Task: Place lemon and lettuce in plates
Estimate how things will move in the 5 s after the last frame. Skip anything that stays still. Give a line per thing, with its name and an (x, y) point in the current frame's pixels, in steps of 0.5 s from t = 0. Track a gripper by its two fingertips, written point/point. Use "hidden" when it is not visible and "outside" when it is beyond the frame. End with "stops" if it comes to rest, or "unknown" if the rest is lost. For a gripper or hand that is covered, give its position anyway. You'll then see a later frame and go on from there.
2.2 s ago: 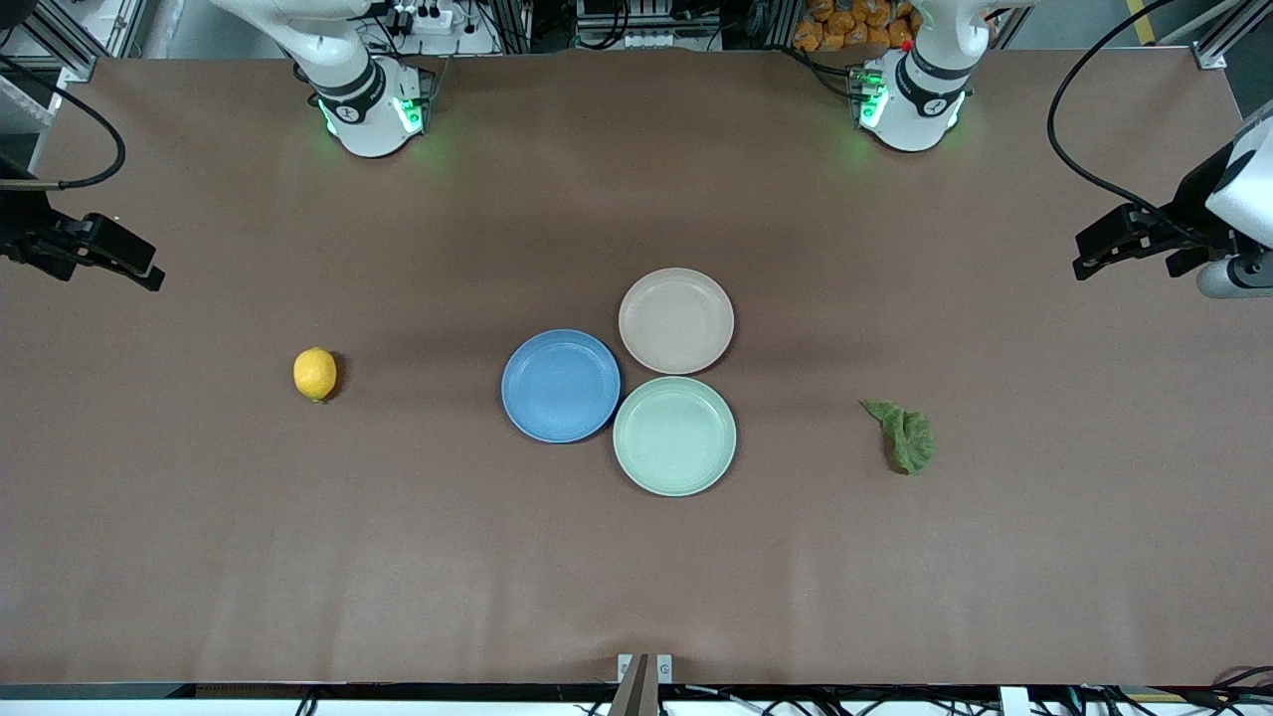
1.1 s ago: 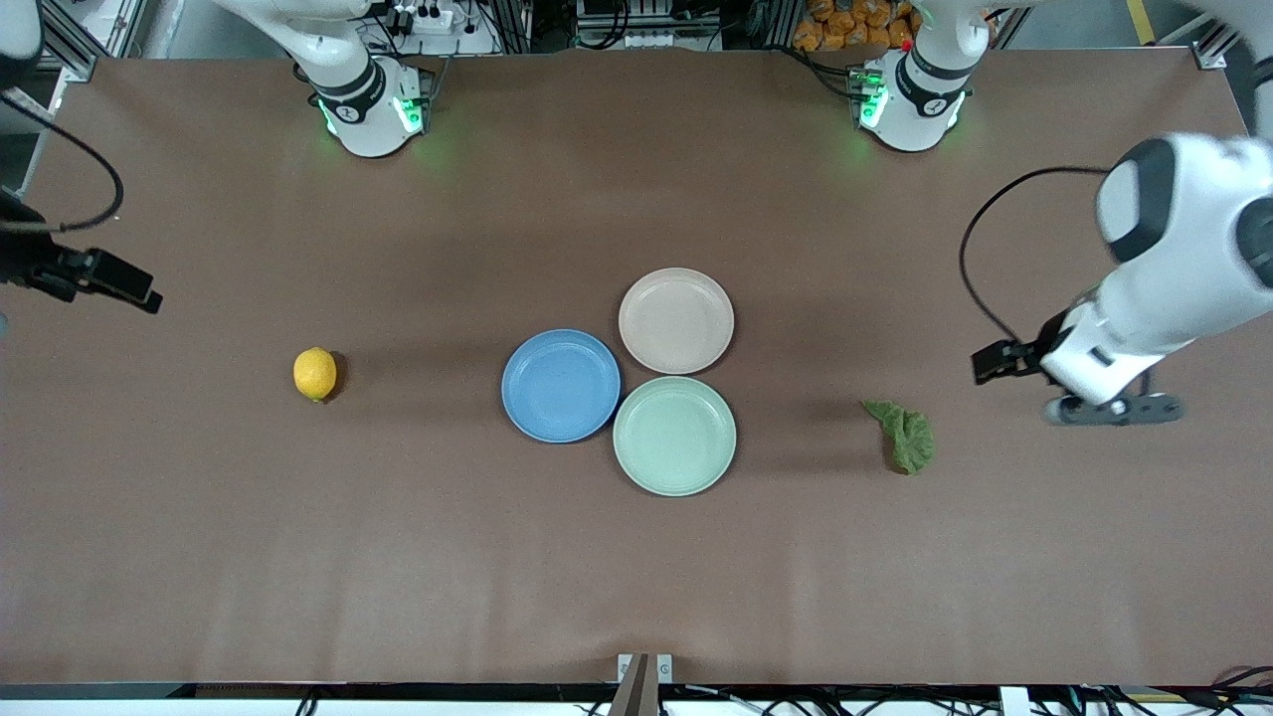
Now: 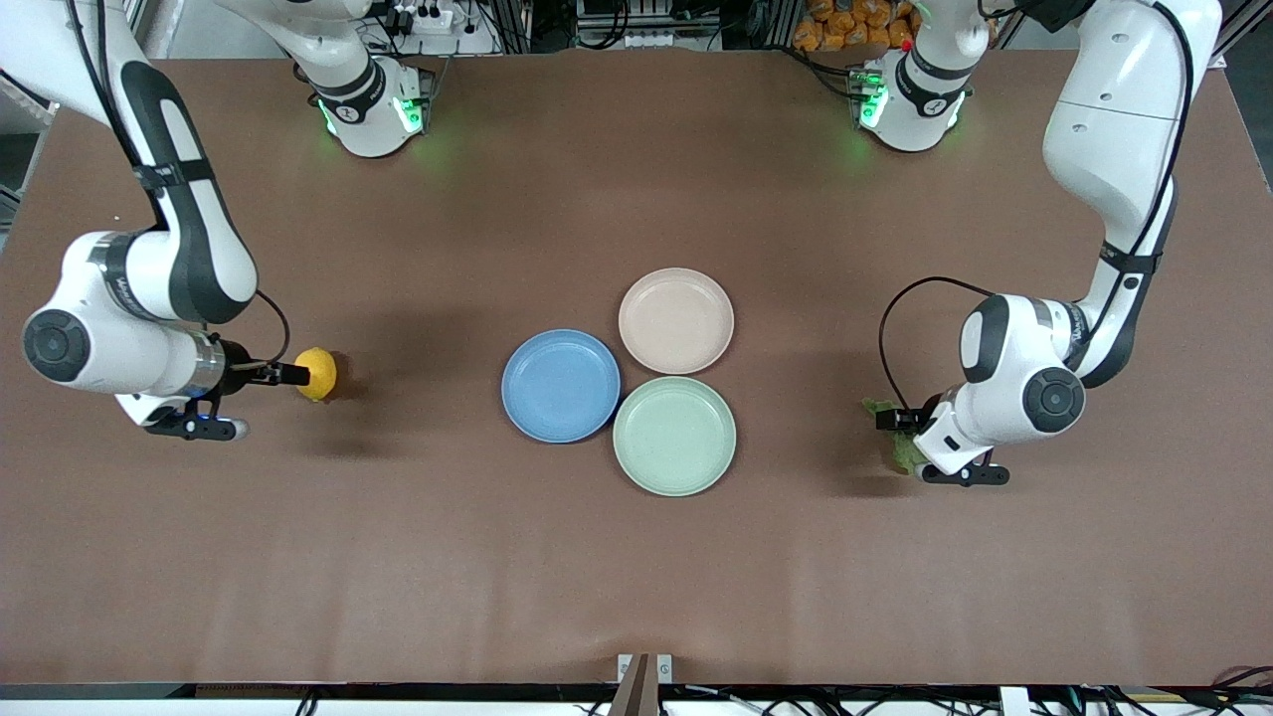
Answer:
yellow lemon: (314, 372) (314, 372) (314, 372) (322, 373) (347, 376) (388, 376) (455, 372) (522, 368) (554, 366) stops
green lettuce leaf: (905, 434) (905, 434) (910, 439) (907, 445) (876, 438) (838, 422) (789, 393) (740, 364) (707, 346) (689, 339) (682, 336)
robot's left gripper: (884, 426)/(935, 427) (895, 426)/(918, 427) (907, 434)/(909, 434) (922, 445)/(924, 446) (892, 437)/(894, 437) (827, 417)/(829, 416) (771, 387)/(774, 387) (727, 356)/(728, 355) (695, 336)/(696, 335) (674, 336)/(681, 325) (665, 379)/(699, 339)
robot's right gripper: (251, 373)/(304, 378) (284, 369)/(333, 373) (290, 375)/(339, 374) (303, 372)/(342, 371) (307, 368)/(340, 367) (386, 377)/(420, 381) (498, 353)/(532, 364) (538, 358)/(570, 370) (530, 363)/(574, 380) (489, 400)/(538, 417) (328, 431)/(386, 445)

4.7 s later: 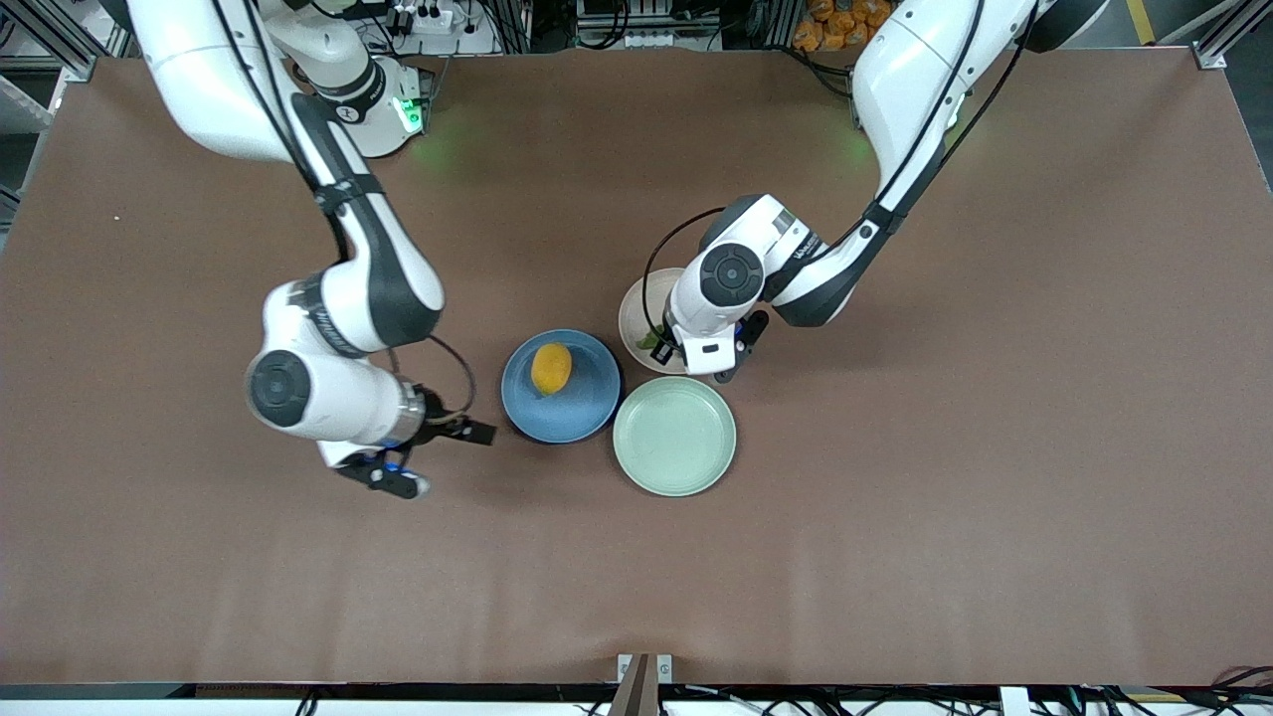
robot's left gripper: (661, 348)/(677, 324) (686, 388)/(728, 350) (750, 420)/(802, 389) (803, 433)/(859, 406) (892, 434)/(955, 416) (1009, 383)/(1080, 372) (1048, 306)/(1126, 295) (1073, 262)/(1156, 248) (1099, 221)/(1185, 206) (1104, 234)/(1188, 218) (1086, 239)/(1170, 227)
robot's right gripper: (435, 418)/(486, 433) (242, 421)/(303, 433) (126, 328)/(193, 343) (98, 313)/(169, 329) (78, 285)/(154, 304) (71, 283)/(148, 301) (84, 261)/(164, 276) (88, 259)/(168, 274) (90, 259)/(169, 274) (88, 260)/(167, 272) (109, 260)/(192, 267)

